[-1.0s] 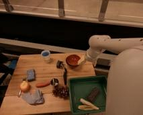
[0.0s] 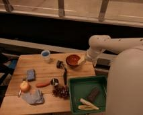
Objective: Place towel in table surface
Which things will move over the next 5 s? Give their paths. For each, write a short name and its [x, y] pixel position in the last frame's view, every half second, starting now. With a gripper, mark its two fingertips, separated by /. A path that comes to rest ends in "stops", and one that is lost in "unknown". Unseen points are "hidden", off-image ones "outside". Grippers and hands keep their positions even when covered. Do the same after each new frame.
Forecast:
robot's right gripper: [80, 64]/[95, 65] [80, 64]/[95, 65] [80, 64]/[95, 65] [80, 61]/[95, 60] [71, 66]/[85, 62] [63, 74]/[76, 67] [68, 74]/[81, 66] [61, 76]/[74, 67] [47, 78]/[58, 67] [43, 81]/[54, 69] [41, 84]/[52, 72]

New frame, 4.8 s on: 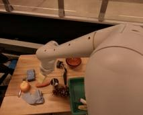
gray towel: [34, 98] [34, 98] [34, 98] [34, 98] [34, 98] [34, 98] [34, 98] [38, 87] [43, 77] [45, 80] [45, 91]
robot's right gripper: [43, 82]/[54, 70] [39, 87]/[48, 74] [32, 93]/[41, 80] [29, 99]/[38, 86] [29, 100]/[39, 88] [35, 96]/[42, 88] [40, 92]/[41, 90] [40, 84]/[41, 83] [45, 70]/[46, 70] [46, 73]/[47, 72] [46, 85]/[47, 84]

